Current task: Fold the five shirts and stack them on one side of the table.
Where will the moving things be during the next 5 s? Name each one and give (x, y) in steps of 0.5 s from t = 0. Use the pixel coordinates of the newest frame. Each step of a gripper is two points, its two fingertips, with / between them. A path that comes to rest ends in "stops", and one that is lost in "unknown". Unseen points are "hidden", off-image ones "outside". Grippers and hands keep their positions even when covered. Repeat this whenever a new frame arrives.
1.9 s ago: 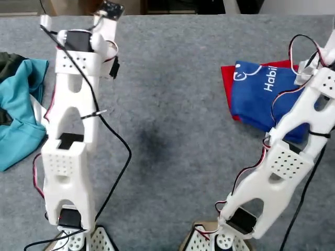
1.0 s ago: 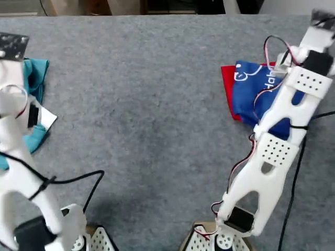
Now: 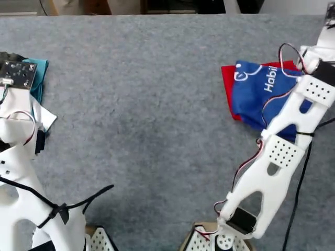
teal shirt: (20, 114) (20, 114) (20, 114) (20, 114) (20, 114) (38, 118) (56, 122) (74, 125) (72, 130) (70, 134) (71, 129)
white shirt: (36, 116) (36, 116) (36, 116) (36, 116) (36, 116) (36, 119) (36, 121) stops
dark olive shirt: (8, 78) (8, 78) (8, 78) (8, 78) (8, 78) (12, 81) (16, 83) (19, 86) stops
left gripper: (22, 147)/(38, 151) (0, 159)/(4, 161) outside outside outside outside outside (84, 118)/(93, 118) outside outside outside
right gripper: (304, 78)/(312, 82) (289, 90)/(297, 92) (301, 73)/(311, 76) (280, 61)/(291, 63) (256, 59)/(267, 61) (248, 59)/(259, 61) (240, 60)/(250, 61) (231, 61)/(242, 62) (175, 89)/(187, 85) (119, 117)/(132, 108) (93, 119)/(100, 113)

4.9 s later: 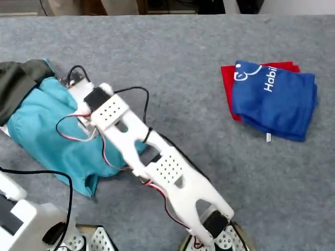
teal shirt: (69, 135) (79, 108) (170, 73) (179, 67) (171, 67) (160, 70) (124, 106) (131, 121) (137, 121) stops
white shirt: (36, 123) (40, 122) (52, 117) (49, 114) (22, 110) (12, 121) (15, 126) stops
left gripper: outside outside (29, 121)/(57, 121) (50, 120)/(64, 118) (24, 118)/(30, 115) (19, 100)/(40, 88) (39, 113)/(67, 100) (13, 149)/(36, 135) (4, 162)/(24, 149) (2, 167)/(20, 155) (2, 167)/(20, 155)
right gripper: (90, 129)/(96, 122) (107, 78)/(114, 74) (185, 35)/(193, 32) (195, 27)/(203, 25) (188, 28)/(197, 25) (169, 33)/(177, 30) (140, 61)/(147, 58) (160, 87)/(166, 85) (126, 116)/(136, 109) (86, 140)/(98, 129) (84, 141)/(97, 129)

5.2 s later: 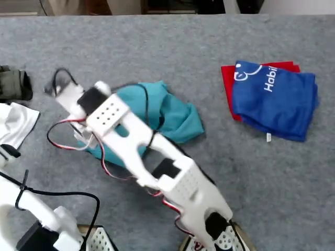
teal shirt: (139, 120) (133, 120) (102, 122) (37, 99) (68, 107) (99, 115) (111, 119) (115, 130) (122, 141) (126, 141) (127, 142)
left gripper: (2, 167)/(20, 155) (1, 168)/(17, 157) (1, 168)/(18, 157) (1, 168)/(17, 157) (22, 157)/(41, 146) (44, 146)/(64, 134) (82, 150)/(101, 137) (94, 170)/(105, 165) (88, 179)/(94, 178) (75, 175)/(81, 174) (71, 176)/(83, 171)
right gripper: (84, 141)/(96, 130) (80, 138)/(86, 133) (32, 111)/(37, 106) (54, 46)/(64, 40) (97, 60)/(108, 55) (140, 75)/(153, 70) (138, 92)/(151, 88) (147, 107)/(154, 104) (159, 113)/(166, 110) (160, 106)/(171, 102) (152, 104)/(164, 100)

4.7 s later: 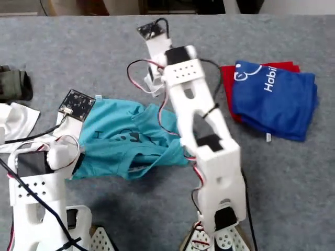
teal shirt: (127, 139) (126, 143) (126, 145) (127, 144) (128, 143) (129, 143) (129, 143) (129, 143) (125, 141) (115, 125) (150, 74)
left gripper: (69, 172)/(75, 169) (73, 180)/(88, 172) (74, 183)/(93, 173) (67, 164)/(89, 153) (59, 126)/(82, 113) (67, 106)/(85, 93) (79, 106)/(91, 96) (81, 104)/(86, 100) (71, 93)/(76, 90) (43, 76)/(48, 73) (8, 66)/(14, 66)
right gripper: (157, 100)/(171, 96) (148, 107)/(159, 103) (147, 109)/(155, 106) (174, 102)/(180, 101) (194, 98)/(200, 98) (196, 98)/(202, 98) (196, 98)/(202, 98) (196, 98)/(202, 98) (196, 98)/(202, 98) (199, 69)/(206, 68) (260, 12)/(276, 11)

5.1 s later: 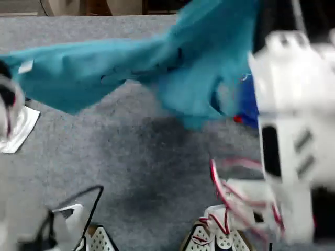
teal shirt: (157, 64) (157, 170) (167, 144) (171, 139) (160, 130) (140, 113) (139, 101) (137, 92) (140, 109) (146, 117) (145, 120)
left gripper: (1, 64)/(7, 65) (0, 180)/(2, 179) (2, 142)/(13, 144) (1, 156)/(7, 158) (0, 151)/(4, 153) (15, 96)/(22, 98) (33, 46)/(41, 45) (45, 34)/(52, 34) (59, 73)/(65, 70) (67, 109)/(73, 106) (66, 127)/(73, 125)
right gripper: (272, 0)/(291, 0) (325, 59)/(334, 59) (266, 37)/(288, 41) (299, 27)/(317, 35) (284, 13)/(301, 19) (192, 0)/(205, 0) (169, 3)/(178, 2) (169, 4)/(177, 2) (175, 41)/(183, 39) (187, 62)/(194, 60) (195, 90)/(201, 88)

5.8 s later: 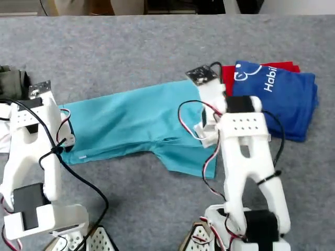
left gripper: (62, 152)/(69, 150) (60, 155)/(74, 153) (59, 150)/(75, 148) (60, 133)/(73, 131) (61, 117)/(70, 114) (57, 111)/(68, 106) (50, 120)/(63, 115) (53, 130)/(68, 125) (62, 137)/(77, 130) stops
right gripper: (205, 141)/(211, 139) (207, 153)/(217, 150) (205, 150)/(216, 147) (198, 123)/(208, 121) (191, 97)/(199, 95) (188, 81)/(198, 78) (186, 96)/(199, 91) (182, 142)/(192, 132) (179, 186)/(185, 171) (177, 181)/(182, 167) (173, 166)/(176, 159)

